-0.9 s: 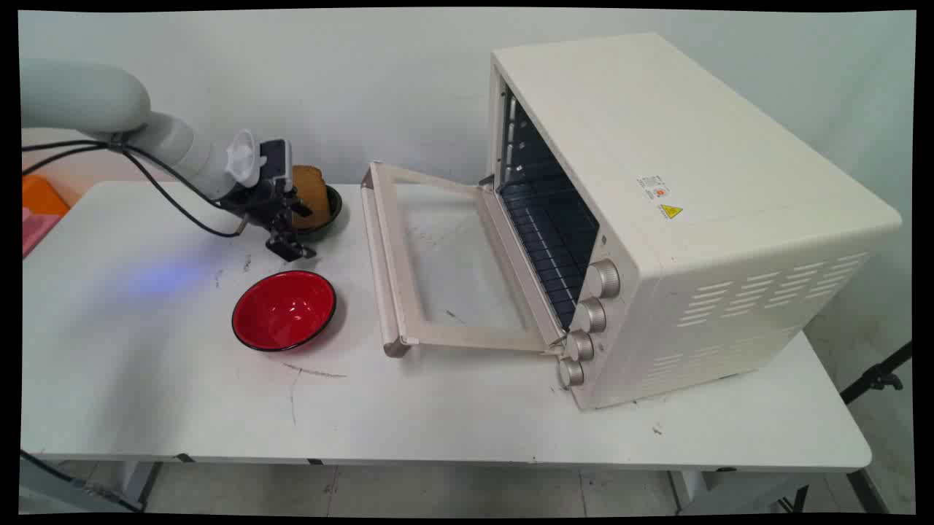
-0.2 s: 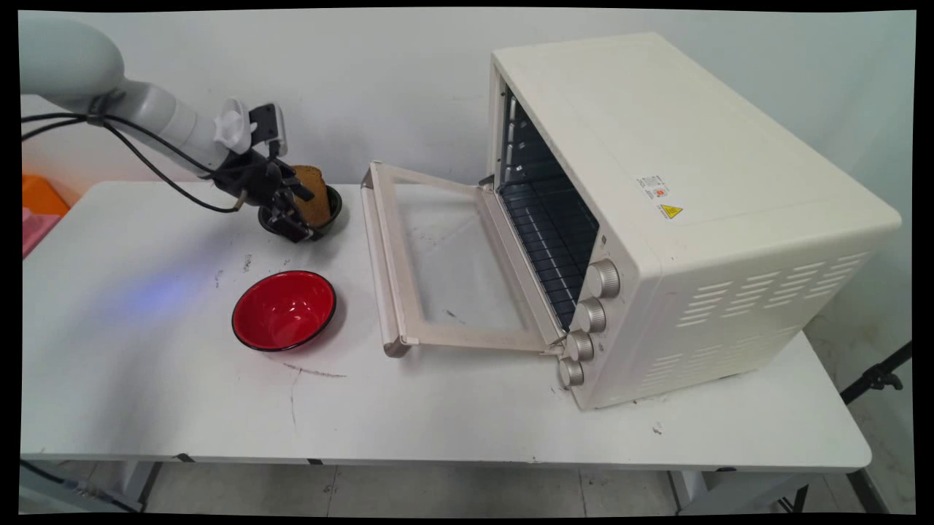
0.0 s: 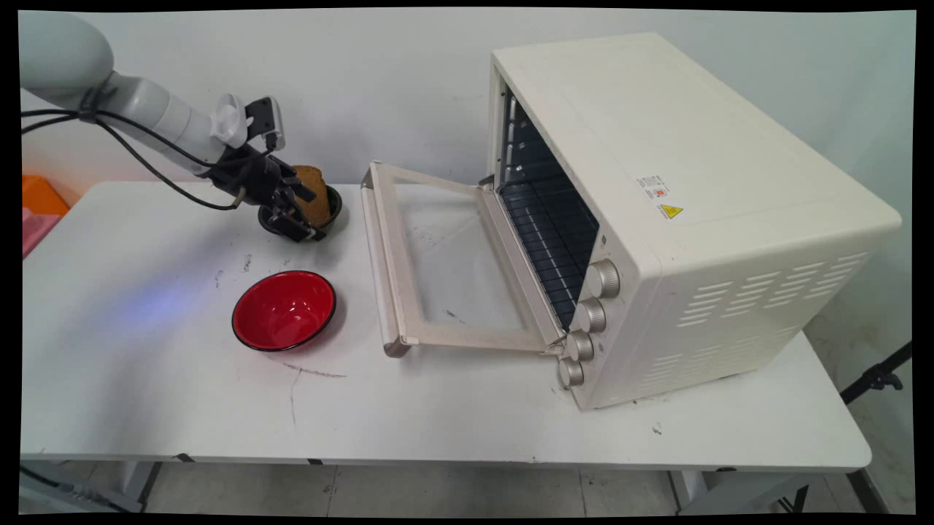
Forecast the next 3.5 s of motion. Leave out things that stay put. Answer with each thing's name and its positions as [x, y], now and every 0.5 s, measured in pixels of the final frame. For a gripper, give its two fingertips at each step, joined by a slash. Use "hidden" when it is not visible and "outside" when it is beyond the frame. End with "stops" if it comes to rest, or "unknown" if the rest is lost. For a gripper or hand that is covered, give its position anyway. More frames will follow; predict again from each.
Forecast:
cream oven door with glass window: [444, 260] [444, 260] [444, 260] [445, 256] [446, 252] [452, 242] [464, 226] [479, 211]
black robot gripper: [320, 236]/[314, 197] [332, 249]/[322, 211] [358, 261]/[356, 244] [373, 259]/[371, 245] [388, 256]/[386, 247] [405, 241]/[403, 234] [428, 213]/[428, 207] [448, 185]/[447, 179]

